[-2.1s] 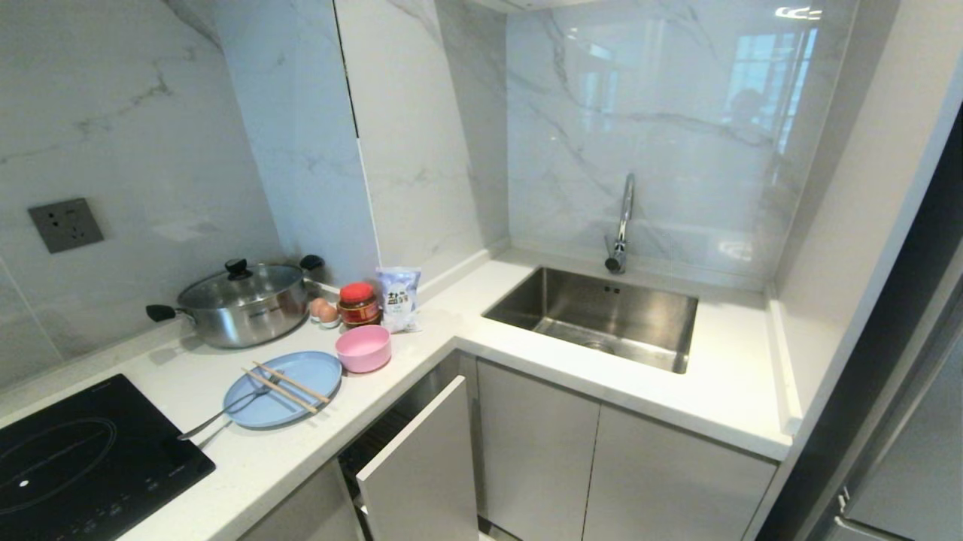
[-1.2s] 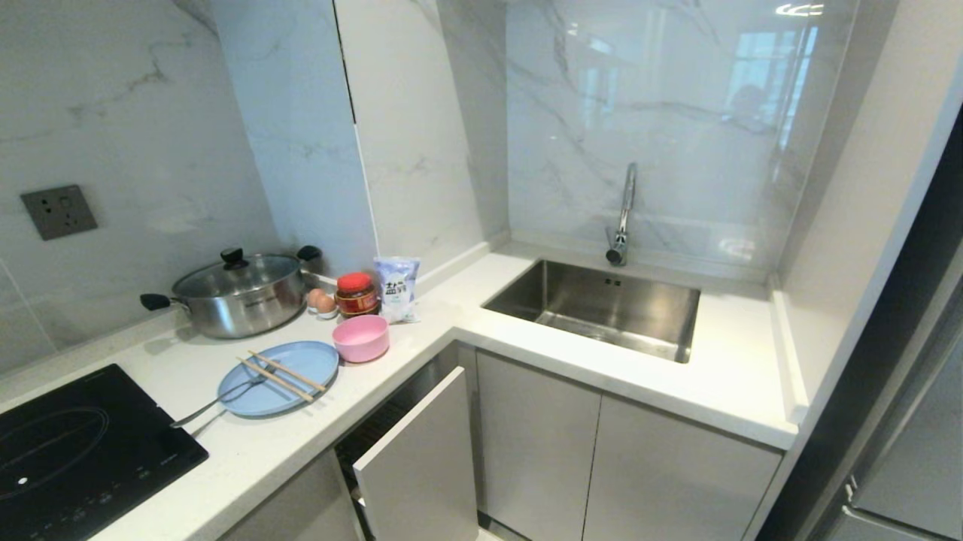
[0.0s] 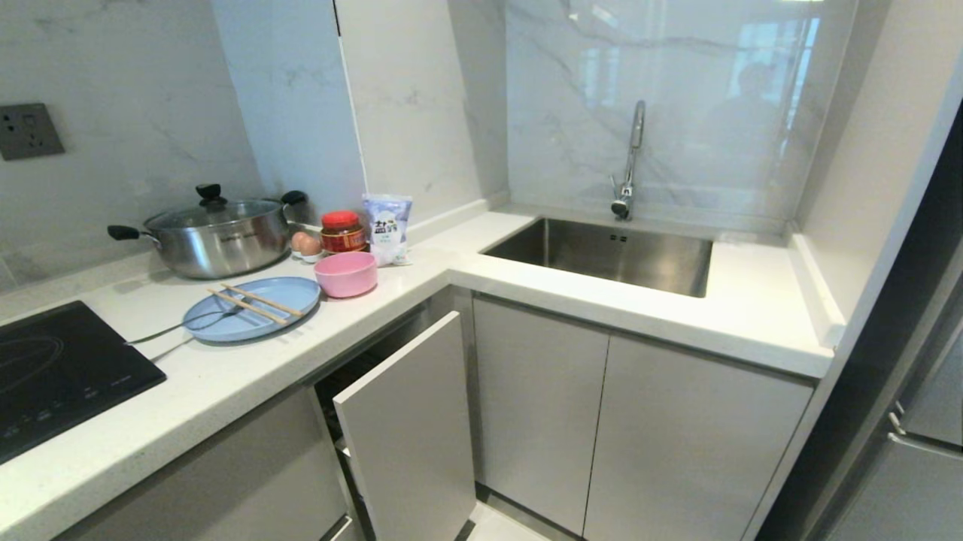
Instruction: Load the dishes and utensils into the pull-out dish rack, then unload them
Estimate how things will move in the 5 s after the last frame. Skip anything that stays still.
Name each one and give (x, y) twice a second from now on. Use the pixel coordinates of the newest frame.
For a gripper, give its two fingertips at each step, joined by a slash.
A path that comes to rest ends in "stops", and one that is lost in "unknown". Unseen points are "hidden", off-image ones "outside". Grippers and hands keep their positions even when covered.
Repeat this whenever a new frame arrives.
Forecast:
robot's left gripper: outside outside outside outside outside outside (113, 112)/(114, 111) (335, 252)/(336, 251) (371, 311)/(372, 311) (378, 333)/(379, 333) (380, 346)/(381, 345)

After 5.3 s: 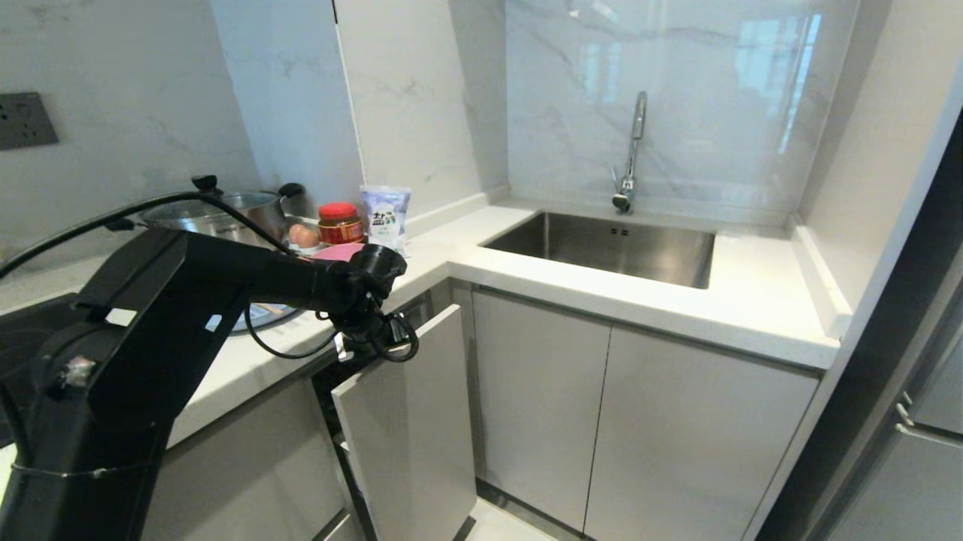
pull-out dish rack drawer: (378, 424) (393, 429) (427, 439) (458, 450) (481, 459) (488, 461) stops
robot's left gripper: (383, 351)/(383, 351) (402, 363)/(403, 362) (441, 379)/(442, 379) (473, 402)/(474, 402) (506, 428)/(507, 427) (531, 444)/(532, 443) (534, 448)/(536, 447) (520, 436)/(522, 436) (455, 343)/(457, 343) (313, 209)/(314, 209) outside

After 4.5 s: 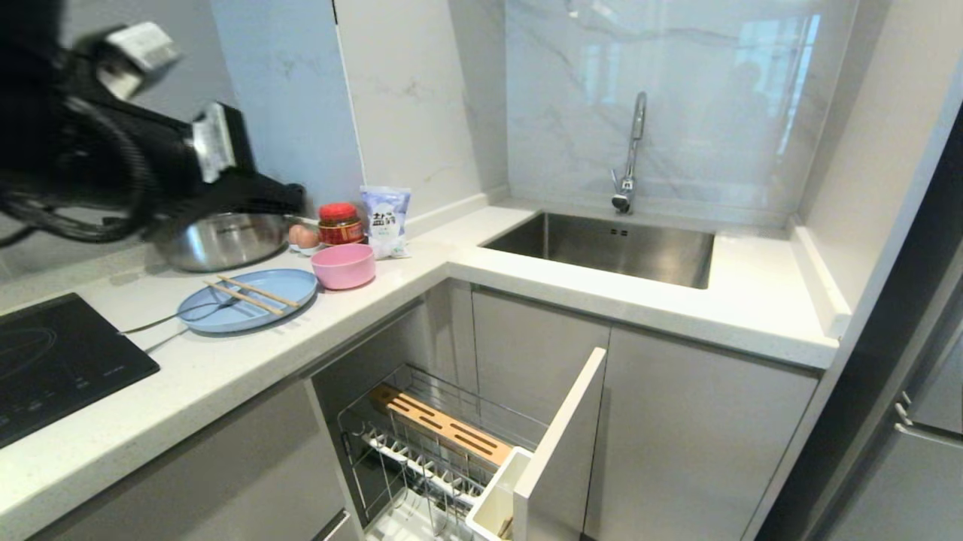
robot's left gripper: (297, 201)/(298, 201) outside outside outside outside outside stops

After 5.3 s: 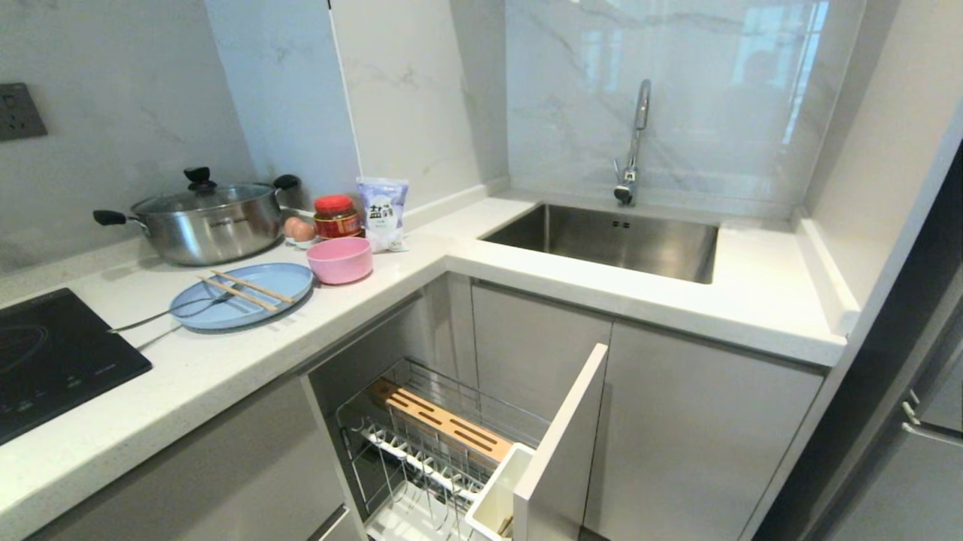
pull-out dish rack drawer: (487, 457) (482, 445) (478, 433) (474, 424) (472, 417) stops
wooden chopstick: (251, 286) (216, 269) (180, 252) (133, 234) (70, 219) (32, 212) stops
wooden chopstick: (236, 293) (198, 277) (160, 262) (111, 248) (44, 237) (5, 231) stops

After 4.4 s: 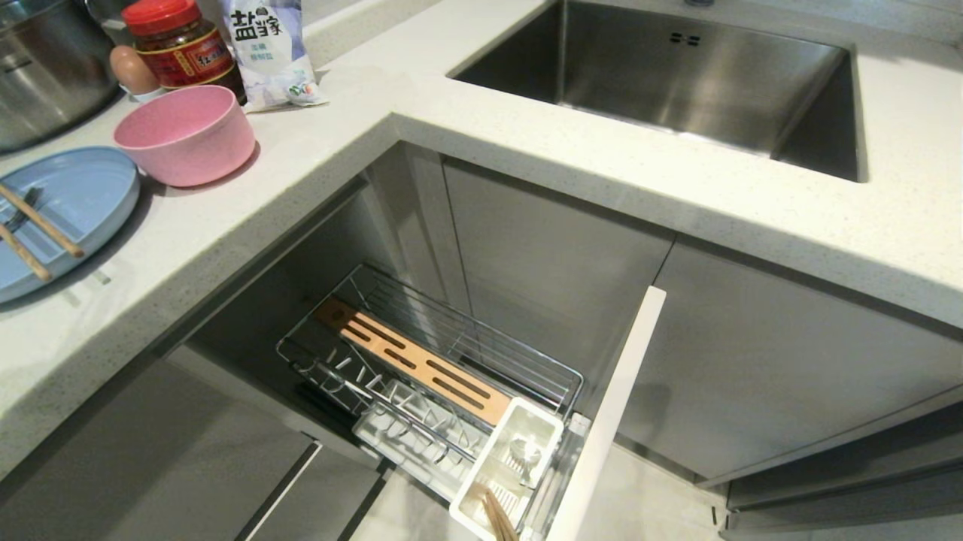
wooden chopstick: (29, 210) (27, 210) (26, 210) (26, 210) (26, 210) (26, 210) (26, 210) (26, 210) (22, 215) (14, 220) (9, 219)
robot's left gripper: outside outside outside outside outside/(35, 171) outside/(49, 200) outside/(46, 199) outside/(75, 203) outside/(58, 219) (22, 240)/(30, 236) outside

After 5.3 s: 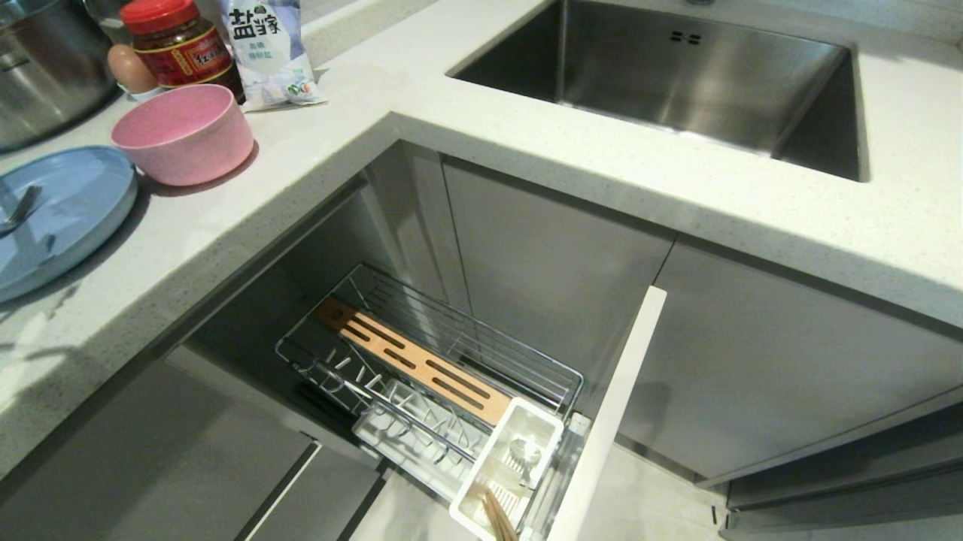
wooden chopstick: hidden hidden (113, 108) (197, 253) (241, 392) (273, 468) (318, 511) (369, 526) (404, 521) (436, 506) (452, 506)
wooden chopstick: hidden hidden (117, 114) (206, 257) (249, 396) (280, 473) (323, 515) (373, 530) (409, 526) (440, 511) (457, 512)
robot's left gripper: outside outside (102, 80)/(104, 72) (248, 264)/(251, 262) (264, 429)/(268, 433) (255, 509)/(257, 516) (301, 528)/(304, 536) outside outside (406, 534)/(410, 539) (423, 533)/(427, 538)

